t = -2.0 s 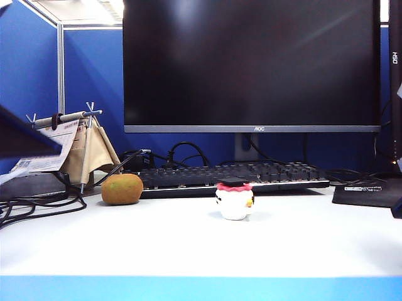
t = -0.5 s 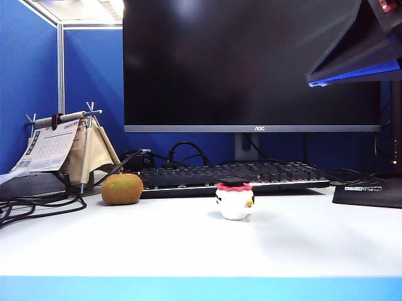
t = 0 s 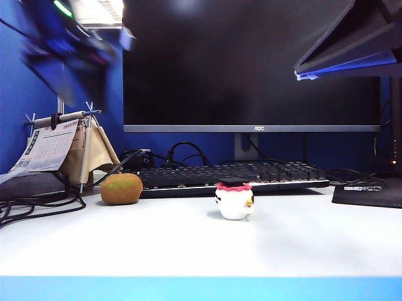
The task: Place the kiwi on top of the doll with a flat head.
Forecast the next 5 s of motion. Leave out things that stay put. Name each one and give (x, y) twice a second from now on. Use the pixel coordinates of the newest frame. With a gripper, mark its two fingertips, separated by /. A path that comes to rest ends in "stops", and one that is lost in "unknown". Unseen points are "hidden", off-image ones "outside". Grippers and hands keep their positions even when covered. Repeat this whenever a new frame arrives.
brown kiwi: (122, 189) (122, 189) (122, 190) (125, 190) (130, 190) (145, 168) (161, 145) (200, 110) (218, 149) (228, 159) (233, 159)
robot's left gripper: (73, 102)/(104, 110) (111, 136)/(145, 139) (101, 186)/(134, 193) (108, 198)/(141, 207) (120, 197)/(153, 206) (121, 201)/(147, 207) (129, 190)/(156, 197) (202, 106)/(229, 103) (214, 168)/(243, 167) (218, 173)/(247, 172) (224, 174)/(253, 173)
robot's right gripper: (299, 71)/(300, 73) (302, 83)/(320, 115) (302, 80)/(319, 115) (303, 84)/(321, 117) (303, 84)/(321, 117) (303, 84)/(321, 117) (304, 86)/(322, 119) (315, 106)/(334, 137) (310, 101)/(330, 129) (327, 89)/(351, 107) (339, 69)/(363, 86)

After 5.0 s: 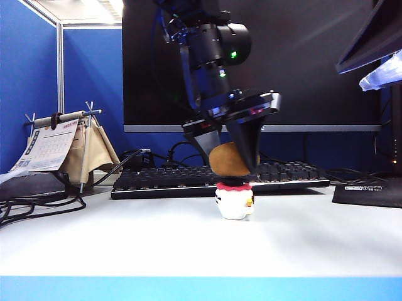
robot's left gripper: (225, 174)/(254, 173) (225, 178)/(255, 178) (223, 178)/(255, 179) (216, 183)/(255, 186) (213, 161)/(251, 163) (217, 140)/(256, 139) (210, 61)/(212, 60) outside outside outside outside
robot's right gripper: (339, 69)/(363, 86) (340, 71)/(364, 88) (341, 71)/(364, 88) (340, 69)/(363, 86) (340, 70)/(363, 86) (340, 70)/(363, 86) (336, 64)/(358, 83) (380, 4)/outside outside outside outside

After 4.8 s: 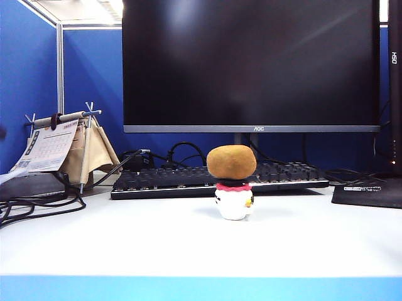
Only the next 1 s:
robot's left gripper: outside/(1, 132) outside outside

